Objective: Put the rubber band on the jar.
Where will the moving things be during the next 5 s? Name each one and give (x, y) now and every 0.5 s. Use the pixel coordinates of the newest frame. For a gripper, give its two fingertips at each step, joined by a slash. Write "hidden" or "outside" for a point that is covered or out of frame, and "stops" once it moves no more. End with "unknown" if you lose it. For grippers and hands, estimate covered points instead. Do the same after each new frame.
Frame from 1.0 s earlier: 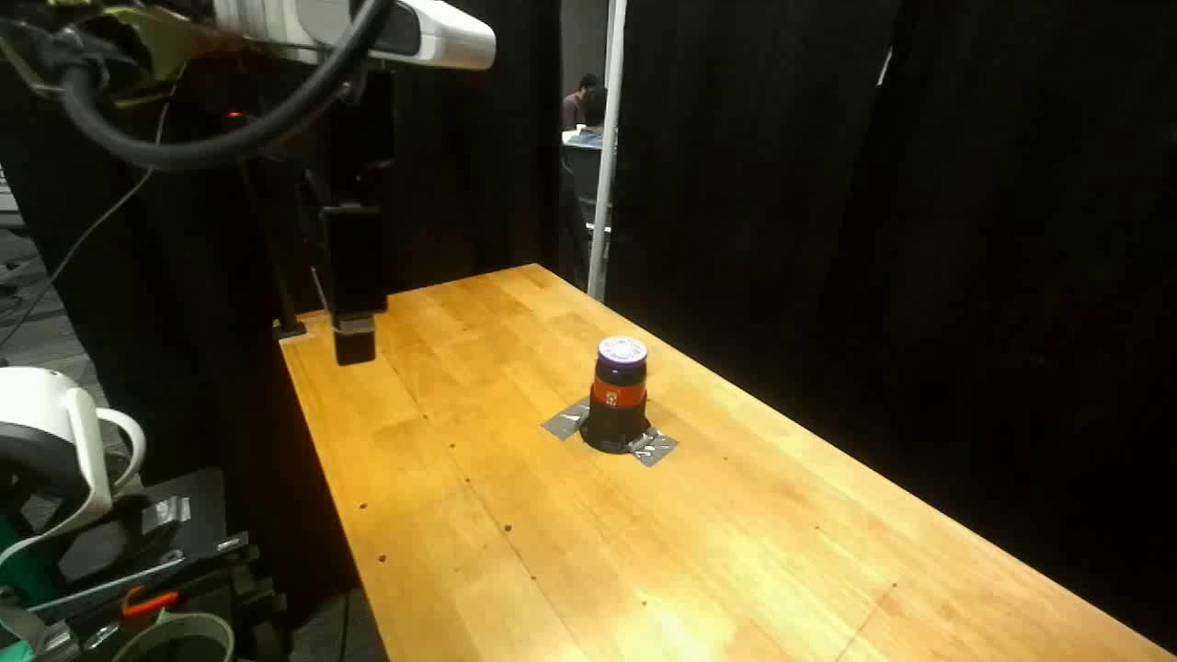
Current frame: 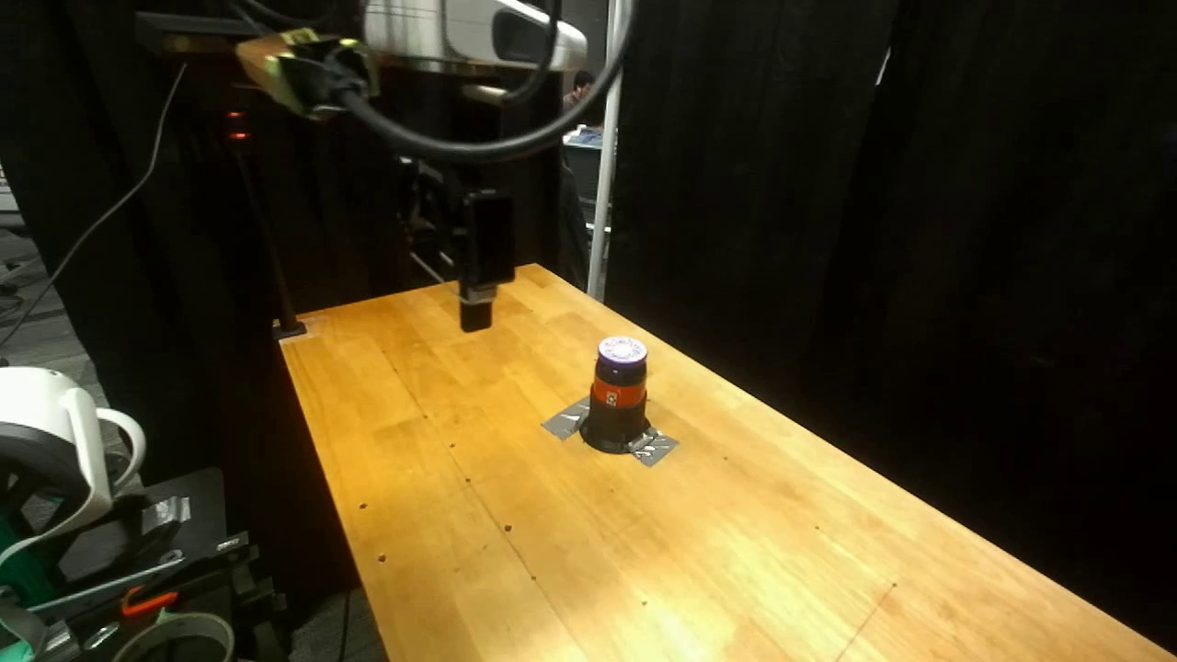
thin rubber band: (469, 314) (560, 313) (621, 321) (633, 340) (625, 355) (613, 370) (599, 377) (602, 381) (613, 374) stops
gripper: (480, 328)/(434, 283) (613, 317)/(552, 285) (660, 343)/(606, 315) (663, 358)/(613, 330) (651, 374)/(603, 346) (636, 392)/(590, 364) (612, 401)/(567, 375) (598, 412)/(561, 391) (599, 396)/(587, 391) (614, 375)/(606, 372) (577, 381)/(571, 379)

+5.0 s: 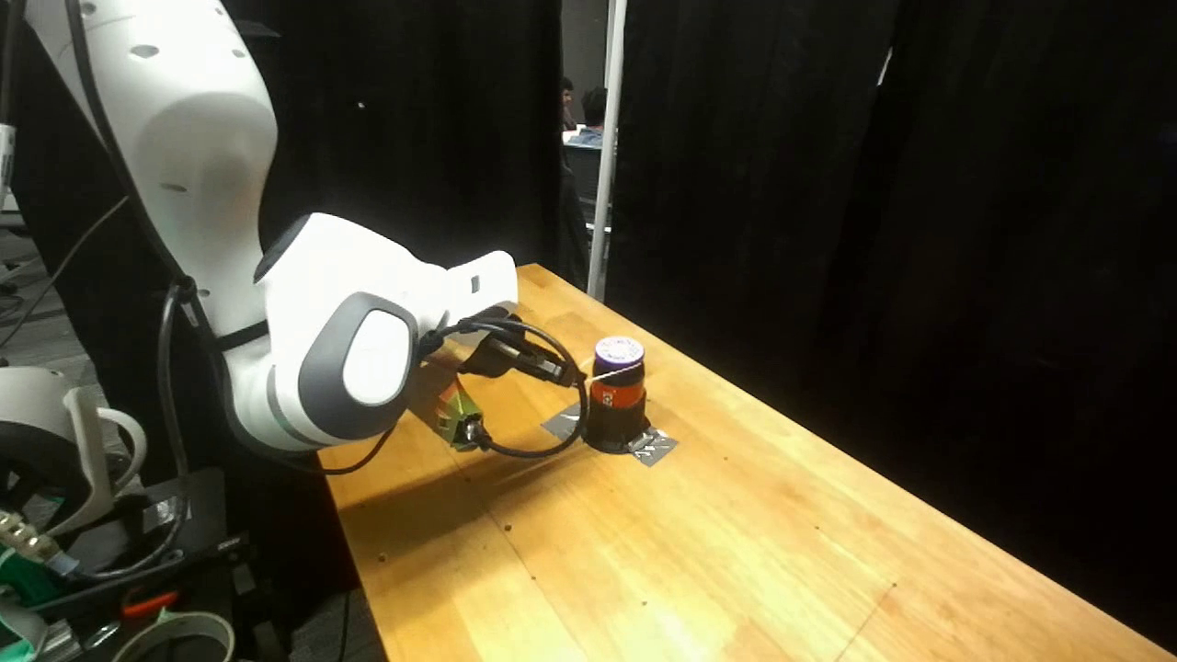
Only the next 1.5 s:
gripper: (577, 381)/(571, 379) (572, 367)/(567, 365) (569, 386)/(553, 380) (583, 431)/(537, 413)

